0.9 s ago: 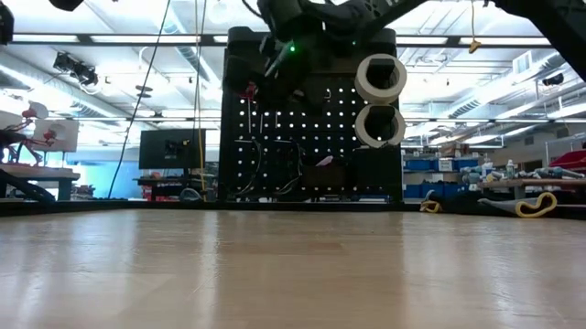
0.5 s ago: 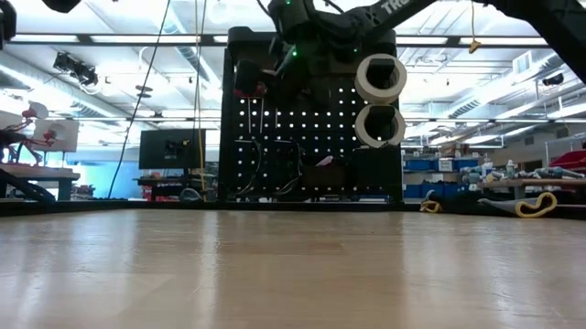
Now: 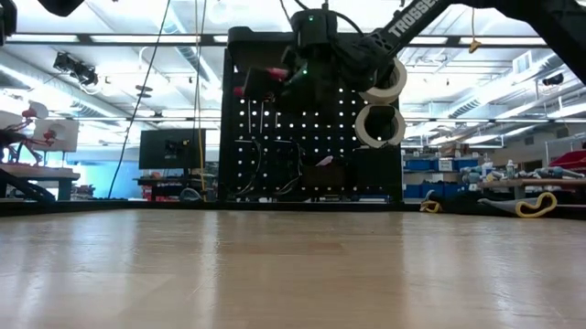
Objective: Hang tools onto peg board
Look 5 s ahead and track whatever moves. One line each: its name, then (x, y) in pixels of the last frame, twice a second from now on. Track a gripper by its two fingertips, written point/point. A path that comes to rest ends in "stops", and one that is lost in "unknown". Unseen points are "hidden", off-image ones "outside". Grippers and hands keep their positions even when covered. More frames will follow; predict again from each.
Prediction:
red T-handle hex key: (279, 89) (285, 95) (290, 102) stops
robot's right gripper: (279, 105)/(279, 105) (286, 113)/(287, 113) (292, 118)/(292, 119) (294, 124)/(296, 125) (286, 122)/(295, 125) (264, 72)/(276, 75) (315, 12)/(315, 22) outside outside outside outside

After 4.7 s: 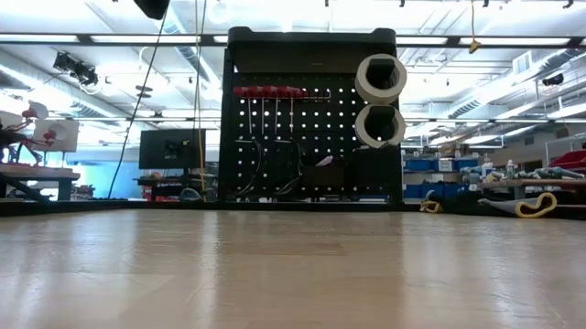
robot's left gripper: outside (208, 21)/(200, 8) (175, 51)/(169, 40) (160, 56)/(153, 48) (155, 90)/(147, 81) (157, 106)/(151, 102) (154, 117)/(149, 109) stops
robot's right gripper: outside outside outside (475, 31)/(465, 43) (455, 79)/(449, 84) (453, 87)/(447, 92) stops

